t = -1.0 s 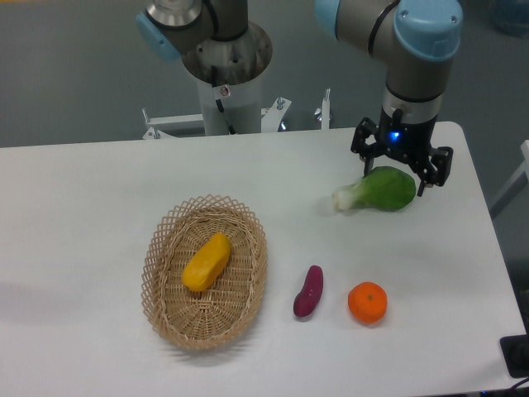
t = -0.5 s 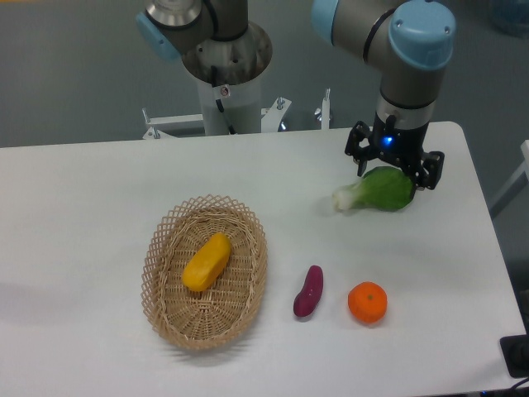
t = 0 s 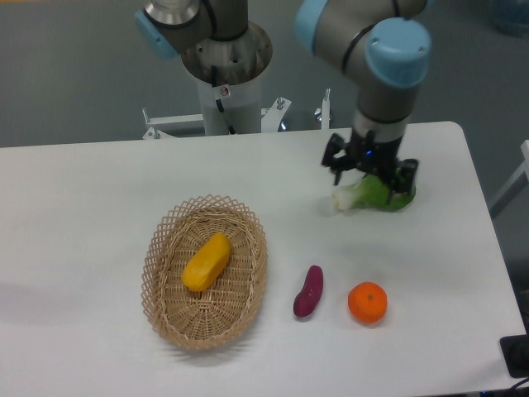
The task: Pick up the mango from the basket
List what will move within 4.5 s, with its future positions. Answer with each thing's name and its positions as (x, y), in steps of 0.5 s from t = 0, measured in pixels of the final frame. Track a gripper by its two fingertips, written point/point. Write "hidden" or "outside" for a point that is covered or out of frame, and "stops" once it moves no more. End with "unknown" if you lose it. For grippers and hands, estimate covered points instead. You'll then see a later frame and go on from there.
yellow mango: (207, 261) (207, 261) (207, 261) (207, 261) (207, 261) (205, 262) (207, 265) (240, 261) (319, 237) (390, 213)
gripper: (389, 196)/(342, 179) (304, 233)/(258, 218) (246, 242)/(206, 222) (225, 261)/(188, 240) (221, 265)/(186, 244) (215, 265)/(193, 251) (216, 269)/(194, 256) (249, 262)/(224, 251) (332, 244)/(306, 233) (417, 208)/(391, 196)

